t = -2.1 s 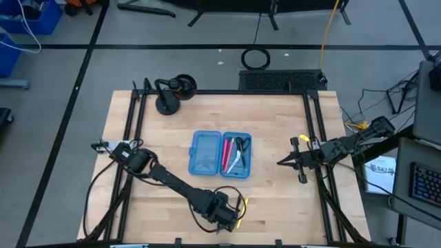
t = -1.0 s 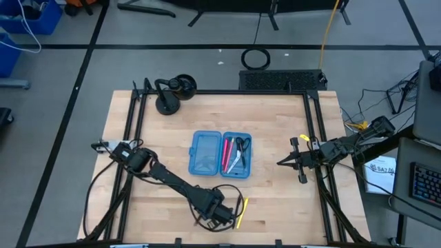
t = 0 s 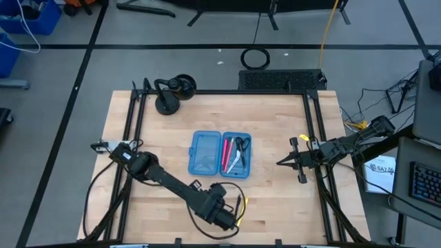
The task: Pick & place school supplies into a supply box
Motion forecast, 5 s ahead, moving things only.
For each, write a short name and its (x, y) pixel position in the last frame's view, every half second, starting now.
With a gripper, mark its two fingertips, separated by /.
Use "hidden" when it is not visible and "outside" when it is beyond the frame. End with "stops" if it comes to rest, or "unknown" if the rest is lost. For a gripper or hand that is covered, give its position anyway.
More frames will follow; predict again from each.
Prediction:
robot's left gripper: (206, 199)/(207, 200) (225, 179)/(227, 180) (235, 143)/(236, 143) (233, 152)/(234, 152) (231, 148)/(232, 148) (227, 151)/(229, 151) (228, 144)/(236, 146) (209, 126)/(215, 133) (179, 140)/(179, 140) (172, 145)/(172, 145) (175, 145)/(175, 146)
robot's right gripper: (278, 162)/(278, 162) (278, 162)/(278, 162) (278, 162)/(278, 162) (277, 163)/(277, 163) (277, 163)/(277, 163) (278, 163)/(278, 163) (277, 163)/(277, 163) (277, 163)/(277, 163) (278, 161)/(278, 161) (280, 165)/(280, 165) (260, 147)/(260, 147)

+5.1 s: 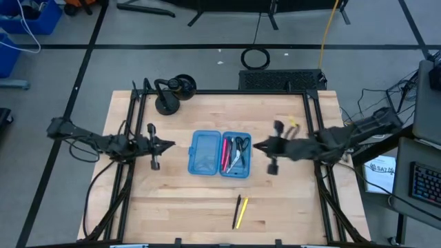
yellow pen: (242, 213) (242, 213) (242, 213) hidden (242, 213) (243, 213) (244, 214) (244, 199) (241, 164) (234, 148) (232, 151)
robot's left gripper: (175, 143)/(175, 144) (177, 142)/(177, 144) (177, 146)/(178, 147) (178, 145)/(178, 146) (178, 145)/(178, 146) (178, 146)/(178, 147) (178, 146)/(178, 147) (178, 146)/(178, 147) (179, 147)/(179, 148) stops
robot's right gripper: (254, 145)/(254, 145) (246, 180)/(246, 180) (236, 201)/(236, 201) (240, 217)/(236, 213) (244, 217)/(238, 213) (244, 215)/(239, 213) (245, 212)/(243, 211) (249, 202)/(248, 201) (244, 155)/(243, 155) (234, 149)/(233, 149) (231, 150)/(230, 149)

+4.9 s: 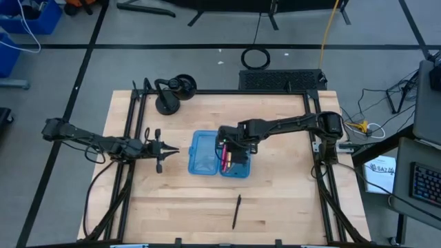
robot's right gripper: (230, 151)/(229, 151) (237, 151)/(236, 151) (238, 150)/(236, 150) (237, 148)/(235, 148) (238, 150)/(236, 149) (238, 152)/(236, 152) (240, 153)/(236, 152) (240, 149)/(235, 148) (234, 147)/(234, 146) (267, 147)/(267, 147) (275, 145)/(275, 145)

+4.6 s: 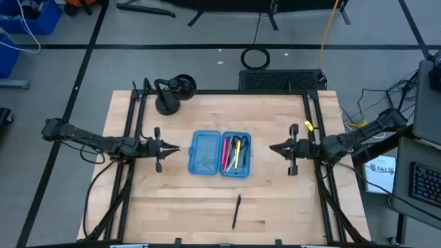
robot's left gripper: (180, 148)/(180, 150) (187, 146)/(187, 148) (236, 152)/(236, 154) (249, 187)/(247, 188) (242, 200)/(236, 198) (243, 215)/(231, 210) (239, 211)/(230, 208) (245, 210)/(237, 206) (237, 205)/(231, 203) (229, 201)/(228, 201) (225, 201)/(222, 201)
robot's right gripper: (270, 146)/(270, 146) (275, 145)/(275, 145) (273, 147)/(273, 147) (272, 151)/(272, 151) (272, 151)/(272, 151) (271, 151)/(271, 151) (270, 153)/(270, 153) stops

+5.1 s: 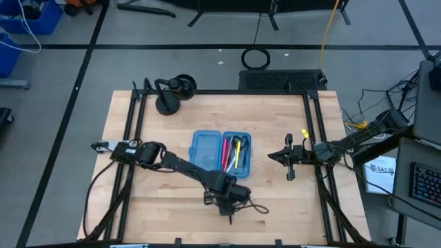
black pen: (230, 207) hidden hidden hidden hidden hidden hidden hidden hidden (231, 152) (231, 152)
robot's left gripper: (224, 201)/(222, 201) (225, 204)/(222, 204) (226, 214)/(223, 214) (224, 212)/(222, 212) (224, 207)/(223, 207) (229, 188)/(228, 188) (230, 170)/(229, 170) (233, 162)/(232, 162) (237, 154)/(237, 154) (233, 154)/(232, 154) (232, 153)/(229, 153)

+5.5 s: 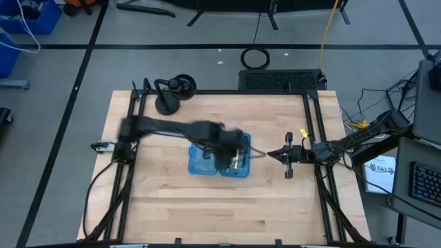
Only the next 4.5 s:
robot's left gripper: (236, 153)/(231, 153) (194, 130)/(194, 130) (182, 143)/(182, 144) (175, 152)/(175, 152) (165, 149)/(165, 149) (173, 149)/(173, 149) stops
robot's right gripper: (268, 153)/(268, 153) (268, 152)/(268, 152) (270, 152)/(270, 152) (270, 150)/(270, 150) (275, 146)/(275, 146) (274, 138)/(274, 138) (279, 140)/(279, 140) stops

